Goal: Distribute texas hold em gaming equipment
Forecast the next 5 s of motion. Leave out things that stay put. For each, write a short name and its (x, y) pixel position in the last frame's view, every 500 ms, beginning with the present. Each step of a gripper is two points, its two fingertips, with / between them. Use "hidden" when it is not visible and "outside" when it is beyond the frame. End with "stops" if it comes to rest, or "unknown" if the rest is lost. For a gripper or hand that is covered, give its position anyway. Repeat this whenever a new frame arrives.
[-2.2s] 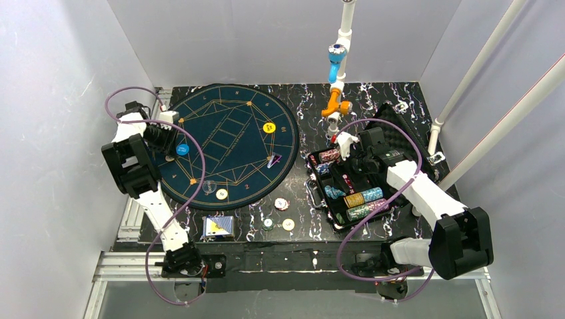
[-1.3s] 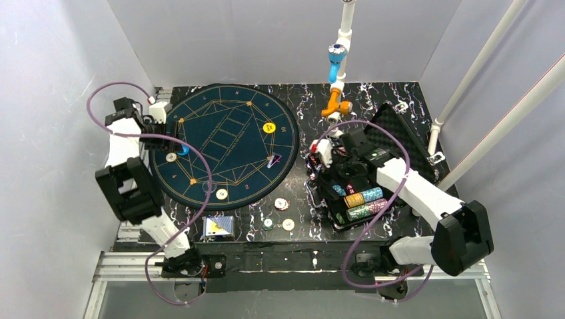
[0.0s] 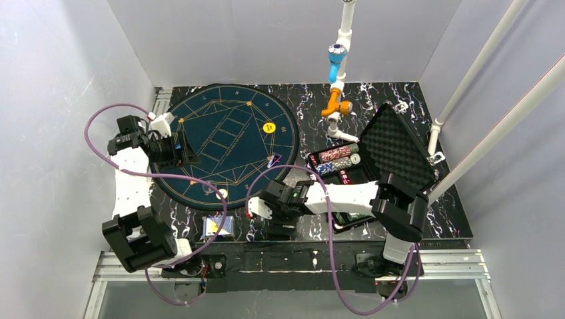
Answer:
left gripper: (198, 159)/(190, 150) (198, 159)/(190, 150) (198, 159)/(190, 150) (198, 159)/(190, 150) (198, 159)/(190, 150) (198, 159)/(190, 150) (199, 159)/(191, 150) (200, 159)/(192, 150) (201, 159)/(192, 150) (202, 159)/(193, 149) (208, 166)/(204, 158)
right gripper: (278, 233)/(294, 233) (279, 231)/(294, 231) (281, 231)/(294, 231) (281, 231)/(294, 231) (280, 226)/(292, 226) (277, 205)/(289, 206) (274, 153)/(285, 156) (280, 129)/(290, 130) (277, 134)/(288, 130) (276, 135)/(288, 131) (282, 146)/(295, 145)

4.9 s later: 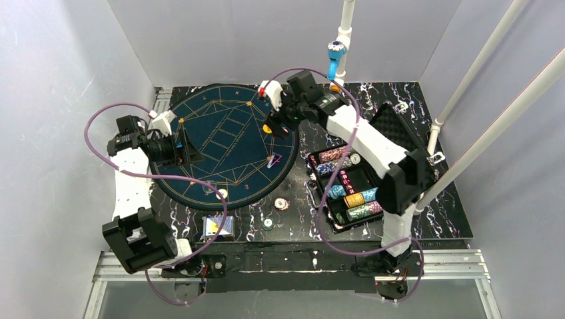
left gripper: (202, 159)/(193, 149) (225, 186)/(233, 182) (244, 208)/(256, 203) (255, 224)/(270, 220) (259, 229)/(275, 226) (261, 228)/(274, 226) (261, 228)/(274, 226) (261, 227)/(274, 226) (261, 227)/(273, 224) (253, 212)/(264, 207) (238, 183)/(248, 175)
right gripper: (275, 135)/(289, 132) (302, 177)/(314, 183) (331, 172)/(345, 173) stops

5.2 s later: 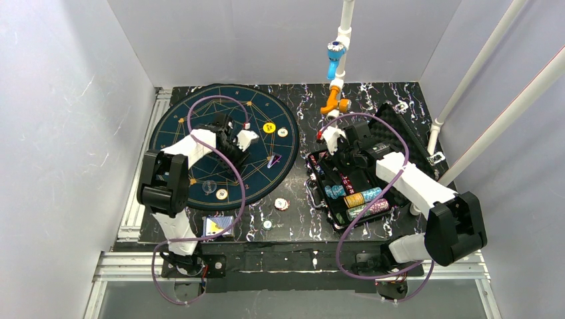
green poker chip: (267, 225) (267, 225) (267, 225) hidden hidden hidden (259, 239) (259, 239) hidden hidden hidden
left gripper: (232, 173)/(242, 164) (230, 179)/(243, 172) (246, 211)/(259, 207) (254, 225)/(269, 223) (258, 232)/(274, 231) (262, 230)/(277, 229) (255, 219)/(270, 216) (250, 231)/(267, 232) (250, 240)/(267, 242) stops

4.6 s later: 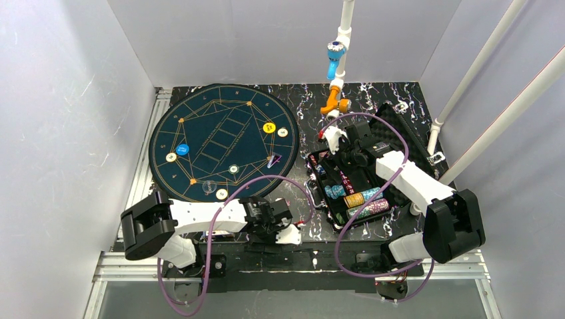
left gripper: (250, 244)/(267, 246) (252, 243)/(265, 245) (252, 243)/(265, 244) (251, 234)/(264, 233) (234, 207)/(245, 202) (207, 193)/(216, 186) (189, 192)/(198, 185) (192, 196)/(201, 189) (211, 183)/(222, 175) (228, 174)/(240, 165) (230, 173)/(242, 164)

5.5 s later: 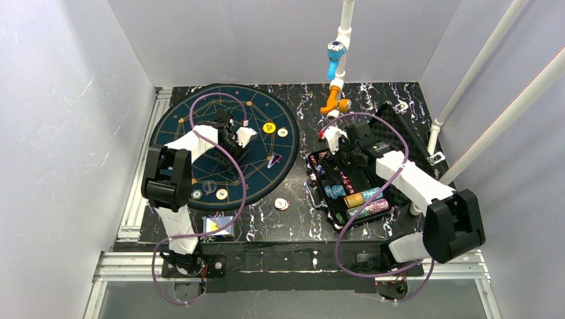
left gripper: (230, 171)/(240, 164) (223, 165)/(232, 158) (200, 157)/(210, 151) (167, 148)/(177, 146) (163, 149)/(172, 146) (167, 149)/(176, 144) (177, 158)/(178, 145) (188, 162)/(181, 149) (181, 156)/(169, 145) stops
right gripper: (335, 171)/(349, 170) (335, 171)/(349, 170) (335, 171)/(349, 170) (335, 171)/(349, 170) (335, 171)/(349, 170) (326, 170)/(339, 171) (294, 167)/(307, 174) (246, 165)/(259, 170) (230, 169)/(242, 174) stops

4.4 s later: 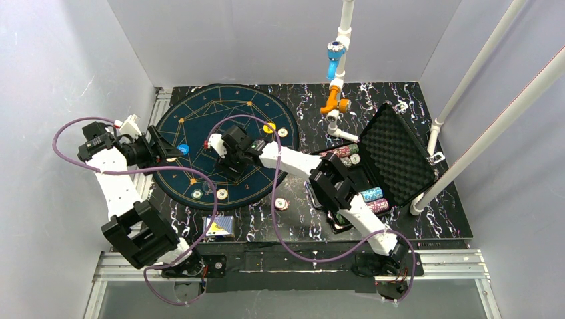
right gripper: (226, 169)/(239, 174) (227, 168)/(239, 174) (229, 168)/(239, 173) (243, 156)/(253, 159) (268, 134)/(279, 131) (274, 125)/(285, 121) (275, 124)/(285, 121) (275, 124)/(286, 121) (271, 126)/(285, 122) (265, 136)/(279, 133) (268, 161)/(282, 160)

